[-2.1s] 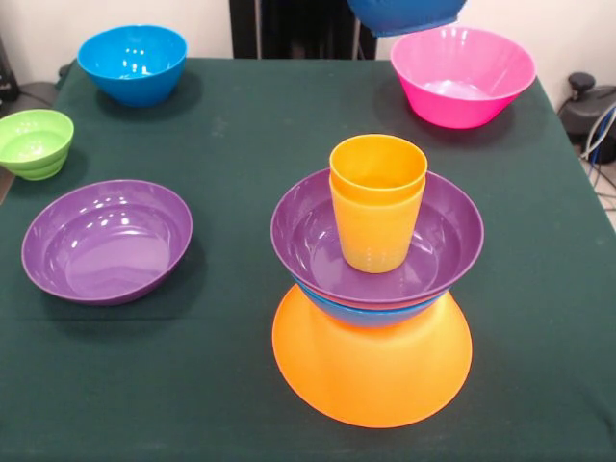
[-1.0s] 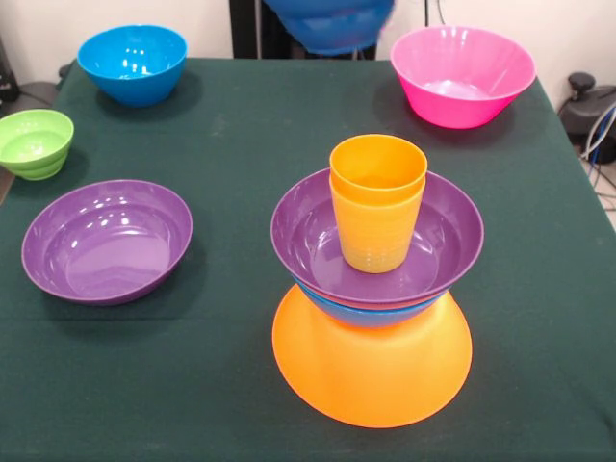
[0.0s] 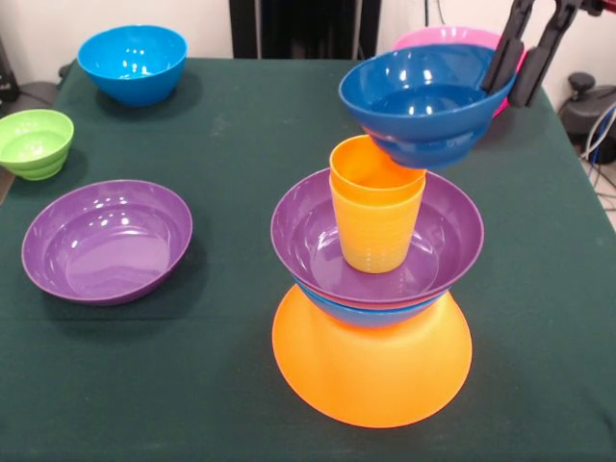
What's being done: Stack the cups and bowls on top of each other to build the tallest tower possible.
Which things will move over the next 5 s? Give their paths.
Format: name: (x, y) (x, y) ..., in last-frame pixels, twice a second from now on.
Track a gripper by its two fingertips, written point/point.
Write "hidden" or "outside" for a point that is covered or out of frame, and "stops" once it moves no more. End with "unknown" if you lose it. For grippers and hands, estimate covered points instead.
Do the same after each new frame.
dark blue bowl: (426, 104) (426, 122) (447, 119) (430, 114) (396, 103) (373, 98) (370, 103) (374, 111) (381, 116) (395, 124) (379, 131)
red gripper with black fingers: (488, 90)/(518, 104) (489, 112)/(518, 125) (509, 110)/(539, 122) (491, 105)/(519, 118) (454, 98)/(480, 111) (429, 94)/(452, 107) (424, 99)/(448, 112) (430, 105)/(454, 117) (438, 110)/(462, 122) (452, 117)/(475, 128) (433, 131)/(456, 141)

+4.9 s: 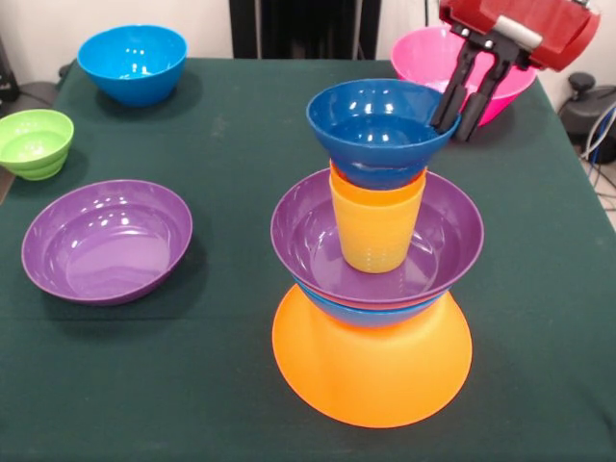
dark blue bowl: (383, 132) (363, 130) (369, 132) (370, 133) (372, 134) (372, 135) (374, 136) (374, 135) (374, 134) (386, 137) (398, 142)
red gripper with black fingers: (438, 130)/(461, 140) (416, 135)/(437, 145) (422, 136)/(443, 145) (423, 138)/(444, 147) (424, 140)/(446, 149) (424, 142)/(447, 152) (426, 145)/(449, 154) (426, 143)/(448, 152) (426, 140)/(449, 148) (438, 144)/(462, 151) (451, 145)/(476, 152)

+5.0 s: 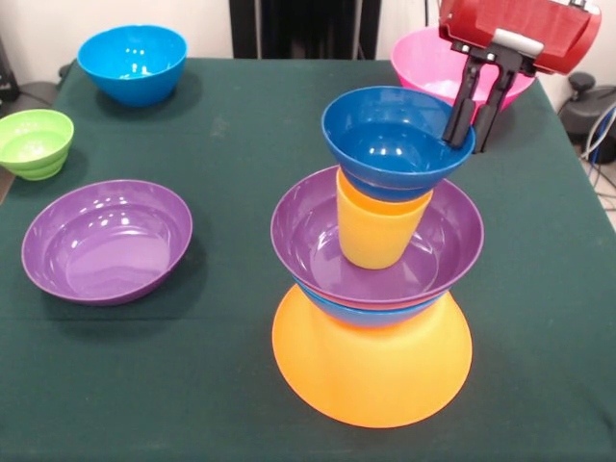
dark blue bowl: (398, 142) (414, 149) (414, 150) (401, 146) (364, 139) (382, 147) (396, 154) (398, 153) (401, 148) stops
outer yellow cup: (380, 215) (383, 217) (383, 216) (378, 215) (365, 213) (372, 217) (376, 220) (376, 219) stops
inner yellow cup: (382, 202) (387, 204) (386, 204) (380, 202) (365, 200) (373, 205) (378, 209) (379, 208) stops
red gripper with black fingers: (451, 145)/(476, 152) (465, 152)/(491, 158) (466, 151)/(491, 157) (453, 147)/(478, 152) (418, 141)/(443, 146) (435, 150)/(460, 155) (448, 155)/(474, 158) (451, 153)/(477, 156) (453, 147)/(479, 151) stops

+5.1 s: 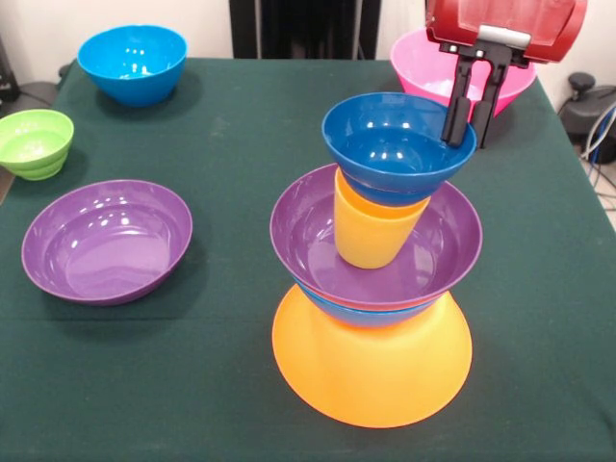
dark blue bowl: (398, 147) (381, 145) (375, 141) (369, 142) (382, 125) (389, 130) (393, 113) (414, 102) (399, 96) (375, 96) (357, 112)
outer yellow cup: (377, 216) (371, 216) (368, 213) (366, 214) (372, 199) (376, 204) (372, 192) (375, 179) (368, 178) (360, 183) (354, 193)
inner yellow cup: (380, 203) (372, 203) (369, 200) (366, 200) (374, 185) (378, 190) (375, 177) (382, 166) (373, 164) (363, 168) (355, 179)
red gripper with black fingers: (451, 144)/(476, 147) (436, 141)/(461, 144) (428, 140)/(453, 144) (423, 141)/(448, 143) (398, 131)/(469, 150) (405, 135)/(471, 151) (416, 132)/(481, 153) (417, 124)/(483, 146) (398, 100)/(467, 123) (391, 82)/(443, 99) (407, 93)/(430, 100)

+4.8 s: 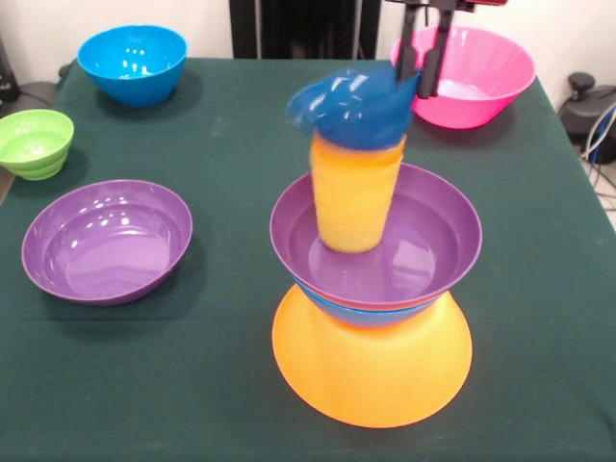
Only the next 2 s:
dark blue bowl: (355, 107) (359, 119) (362, 125) (358, 126) (352, 125)
outer yellow cup: (355, 190) (352, 198) (352, 201) stops
inner yellow cup: (356, 175) (353, 184) (354, 188) (352, 189) (349, 187)
red gripper with black fingers: (403, 89)/(426, 96) (412, 99)/(436, 105) (417, 115)/(442, 118) (415, 118)/(439, 119) (408, 114)/(433, 116)

